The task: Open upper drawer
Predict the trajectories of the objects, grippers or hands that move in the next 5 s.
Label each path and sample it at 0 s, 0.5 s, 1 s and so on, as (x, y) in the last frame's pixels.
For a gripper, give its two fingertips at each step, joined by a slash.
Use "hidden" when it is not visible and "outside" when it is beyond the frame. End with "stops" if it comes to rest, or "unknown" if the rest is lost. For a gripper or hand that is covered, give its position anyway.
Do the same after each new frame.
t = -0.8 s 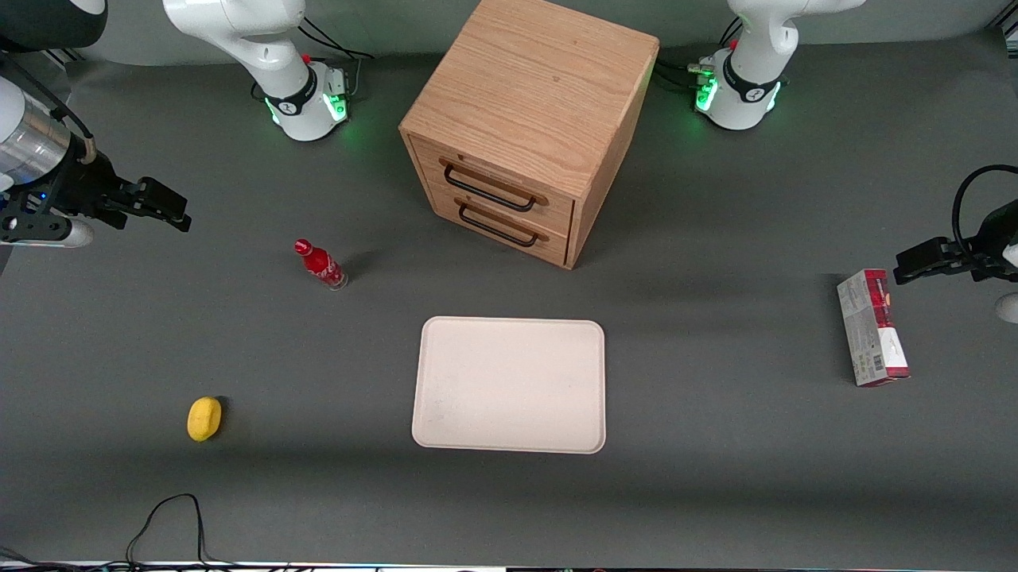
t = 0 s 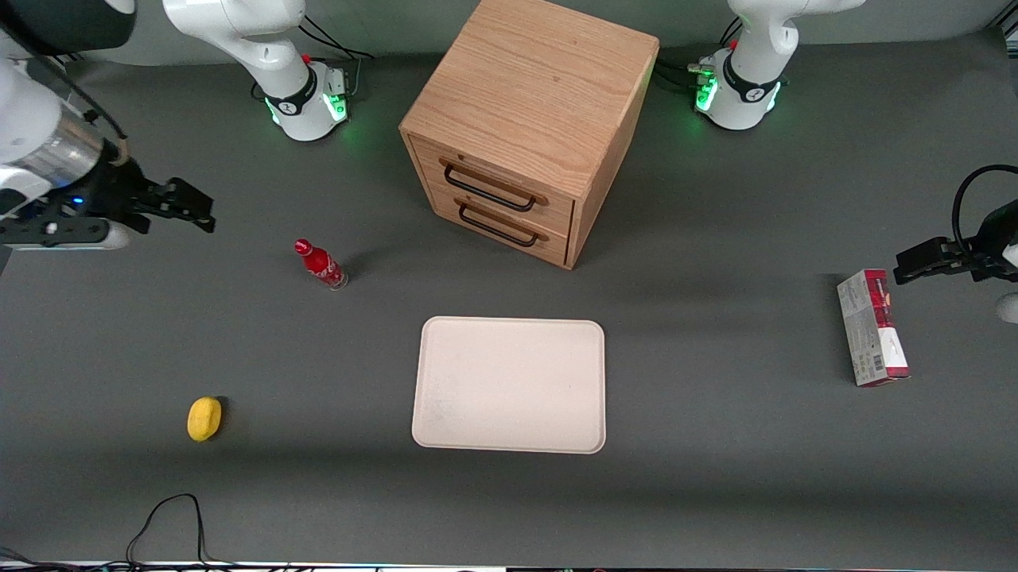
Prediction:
upper wooden drawer with black handle: (523, 129) (523, 129) (523, 129) (523, 129) (523, 129) (523, 129) (523, 129) (513, 149) (490, 192) (465, 236) (457, 249)
gripper: (149, 228)/(209, 228) (260, 222)/(320, 206) (386, 195)/(437, 162) (444, 197)/(478, 153) (461, 215)/(489, 171) (462, 224)/(489, 181) (461, 236)/(487, 194) (450, 254)/(474, 211) (401, 311)/(429, 268) (374, 353)/(407, 312) (339, 372)/(377, 331)

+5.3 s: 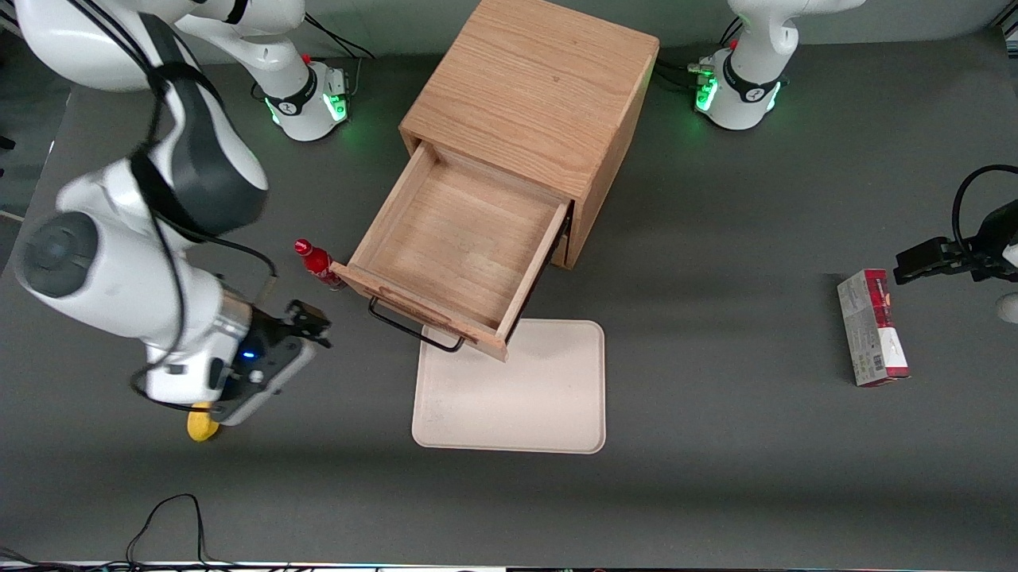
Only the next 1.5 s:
gripper: (280, 388)/(327, 346) (146, 304)/(208, 281) (124, 217)/(183, 209) (127, 215)/(184, 213)

